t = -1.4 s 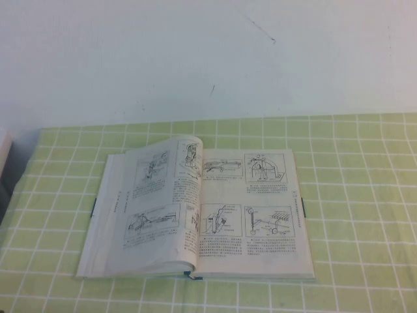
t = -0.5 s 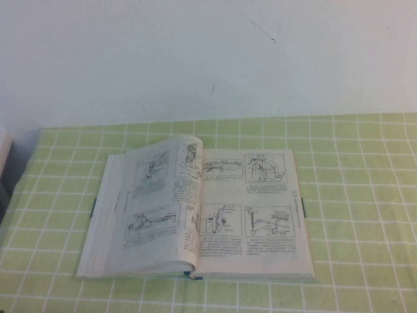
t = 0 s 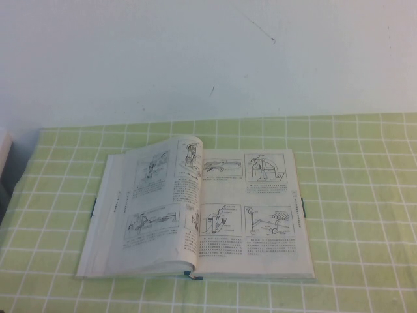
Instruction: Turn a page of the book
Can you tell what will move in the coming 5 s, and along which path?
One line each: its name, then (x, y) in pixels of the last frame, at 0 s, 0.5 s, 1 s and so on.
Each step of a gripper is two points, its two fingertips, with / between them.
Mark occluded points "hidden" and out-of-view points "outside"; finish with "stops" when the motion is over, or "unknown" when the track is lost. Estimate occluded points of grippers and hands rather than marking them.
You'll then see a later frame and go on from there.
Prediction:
robot's left gripper: outside outside outside outside outside outside outside outside (94, 201)/(94, 201) (151, 192)/(151, 192) (176, 226)/(176, 226)
robot's right gripper: outside outside outside outside outside outside outside outside outside (369, 214)/(369, 214) (298, 191)/(307, 187)

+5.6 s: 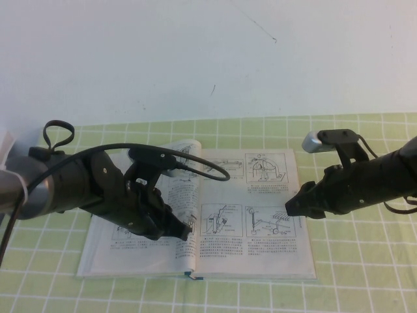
illustrated book page: (252, 209) (252, 209) (250, 209) (244, 208) (245, 207) (238, 206) (248, 208) (251, 209) (251, 209) (248, 208) (246, 208)
robot's left gripper: (175, 231)/(175, 231) (175, 231)/(175, 231) (175, 231)/(175, 231) (175, 231)/(175, 231) (184, 223)/(184, 223) (218, 227)/(218, 227) (200, 218)/(200, 218) (175, 229)/(175, 229) stops
robot's right gripper: (287, 210)/(301, 208) (287, 212)/(301, 210) (283, 213)/(297, 212) (273, 202)/(287, 202) (270, 213)/(282, 213) (257, 196)/(269, 197) (281, 205)/(294, 204) (283, 207)/(297, 205) (282, 219)/(296, 218) (290, 219)/(304, 217) (267, 206)/(280, 206)

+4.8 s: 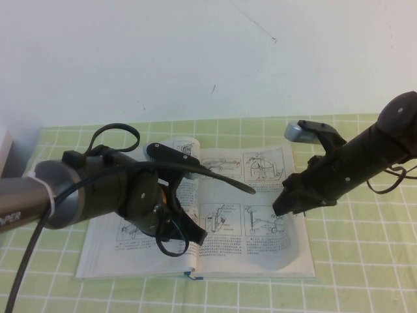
illustrated book page: (244, 208) (248, 208) (241, 205) (235, 203) (232, 201) (229, 198) (231, 198) (242, 200) (246, 201) (246, 198) (226, 195)
robot's left gripper: (178, 229)/(178, 229) (178, 229)/(178, 229) (185, 219)/(185, 219) (230, 231)/(230, 231) (319, 275)/(319, 275) (297, 268)/(297, 268) (277, 258)/(277, 258) (275, 260)/(275, 260) (272, 266)/(272, 266) (267, 258)/(267, 258) (245, 244)/(245, 244)
robot's right gripper: (274, 211)/(288, 211) (274, 214)/(287, 213) (264, 212)/(277, 214) (243, 194)/(254, 199) (239, 192)/(249, 197) (237, 195)/(247, 199) (236, 198)/(245, 201) (259, 187)/(268, 186) (309, 237)/(311, 236) (291, 241)/(291, 241) (283, 254)/(283, 253)

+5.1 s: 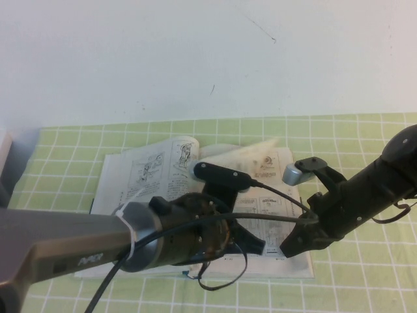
illustrated book page: (222, 194) (156, 204) stops
robot's left gripper: (231, 237)/(232, 237) (206, 191)/(206, 191) (179, 174)/(180, 174) (119, 162)/(120, 162) (73, 240)/(73, 240) (72, 281)/(72, 281) (46, 276)/(47, 276) (6, 309)/(6, 309) outside outside outside
robot's right gripper: (283, 253)/(283, 253) (281, 255)/(281, 255) (311, 186)/(311, 186) outside outside outside stops

